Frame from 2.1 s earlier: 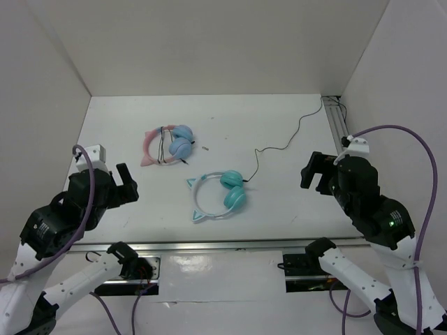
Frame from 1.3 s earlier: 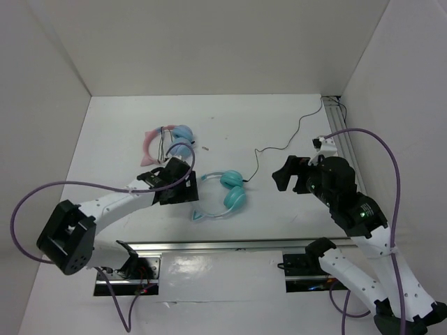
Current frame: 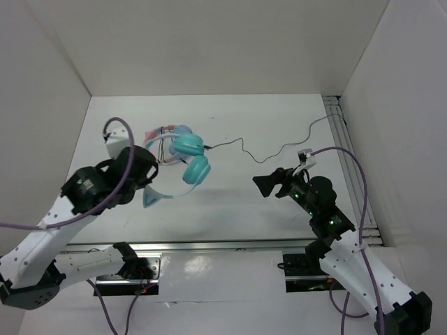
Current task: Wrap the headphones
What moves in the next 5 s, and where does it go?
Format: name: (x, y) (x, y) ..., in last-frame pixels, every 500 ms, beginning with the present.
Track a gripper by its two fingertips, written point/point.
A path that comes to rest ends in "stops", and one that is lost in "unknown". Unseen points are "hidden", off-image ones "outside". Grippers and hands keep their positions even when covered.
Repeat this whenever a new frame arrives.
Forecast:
teal cat-ear headphones with black cable: (178, 167) (157, 159) (153, 157) (153, 157) (154, 158) (167, 171) (207, 211) (228, 236) (222, 234) (214, 200) (206, 178)
robot's left gripper: (140, 173)/(141, 172) (111, 165)/(112, 164) (110, 161)/(112, 160) (111, 160)/(113, 160) (113, 161)/(114, 161) (112, 160)/(113, 160) (171, 174)/(172, 174) (204, 209)/(205, 210) (207, 208)/(208, 209) (184, 180)/(185, 181) (175, 160)/(177, 161)
robot's right gripper: (254, 177)/(271, 173) (231, 173)/(245, 164) (222, 175)/(234, 164) (219, 174)/(234, 158) (224, 169)/(238, 159) (234, 160)/(234, 160) (242, 156)/(242, 156) (245, 167)/(245, 167) (234, 177)/(234, 177) (221, 176)/(221, 176) (199, 185)/(201, 180)

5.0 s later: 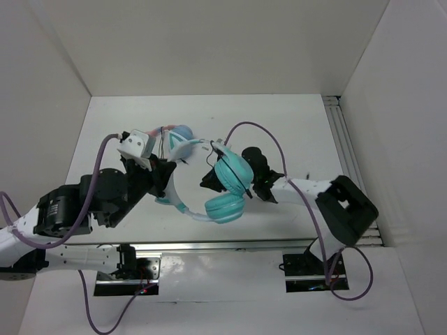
teal cat-ear headphones with black cable: (207, 179) (199, 162) (191, 144) (190, 149) (198, 173) (193, 163) (191, 149) (196, 157) (207, 185) (214, 197) (208, 200)
robot's left gripper: (175, 162)/(177, 162) (161, 141)/(162, 141) (155, 130)/(156, 130) (159, 148)/(160, 148) (168, 170)/(169, 170) (160, 164)/(162, 164) (164, 158)/(165, 157) (164, 157)/(166, 157) (173, 176)/(174, 176) (189, 186)/(190, 186) (177, 182)/(178, 183)
robot's right gripper: (200, 184)/(202, 179) (209, 201)/(209, 201) (202, 210)/(202, 210) (200, 195)/(200, 195) (227, 170)/(227, 170) (218, 164)/(218, 164) (209, 181)/(209, 181) (213, 176)/(213, 176) (225, 152)/(225, 152) (242, 144)/(242, 144) (240, 144)/(240, 144)

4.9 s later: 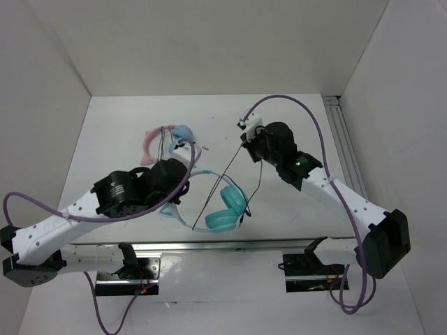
teal cat-ear headphones with black cable: (208, 201) (206, 196) (212, 182) (217, 167) (209, 152) (197, 136) (190, 138) (208, 180) (203, 185) (190, 158) (193, 156)
robot's left gripper: (180, 184)/(181, 184) (180, 183)/(181, 183) (179, 163)/(180, 164) (181, 158)/(183, 158) (177, 159)/(178, 159) (164, 138)/(165, 138) (154, 139)/(155, 139) (182, 169)/(183, 170) (180, 188)/(181, 188) (156, 159)/(157, 158) (158, 161)/(159, 161)
robot's right gripper: (244, 144)/(245, 143) (223, 157)/(223, 157) (210, 172)/(211, 170) (207, 178)/(208, 176) (207, 182)/(207, 182) (211, 191)/(211, 191) (204, 212)/(205, 211) (218, 188)/(218, 187) (229, 171)/(230, 170) (209, 187)/(209, 186) (199, 202)/(200, 202)

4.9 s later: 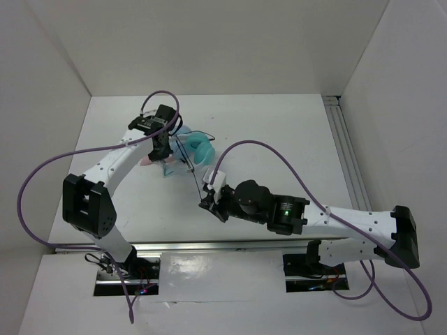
teal cat-ear headphones with black cable: (189, 152) (204, 170) (211, 187) (217, 200) (219, 194) (221, 188) (228, 184) (241, 187) (246, 187) stops
robot's left gripper: (158, 159)/(159, 158) (180, 169)/(182, 169) (196, 190)/(197, 191) (190, 187)/(191, 187) (189, 181)/(190, 182) (182, 174)/(183, 175) (202, 178)/(203, 178) (219, 183)/(220, 183) (204, 174)/(226, 175) (146, 176)/(170, 174) (105, 199)/(127, 197)
robot's right gripper: (200, 203)/(200, 202) (213, 169)/(214, 168) (229, 161)/(229, 161) (228, 162)/(229, 162) (232, 160)/(241, 150) (247, 149)/(270, 136) (260, 138)/(289, 133) (262, 149)/(290, 143) (258, 155)/(285, 149) (282, 160)/(309, 154) (304, 174)/(330, 168)

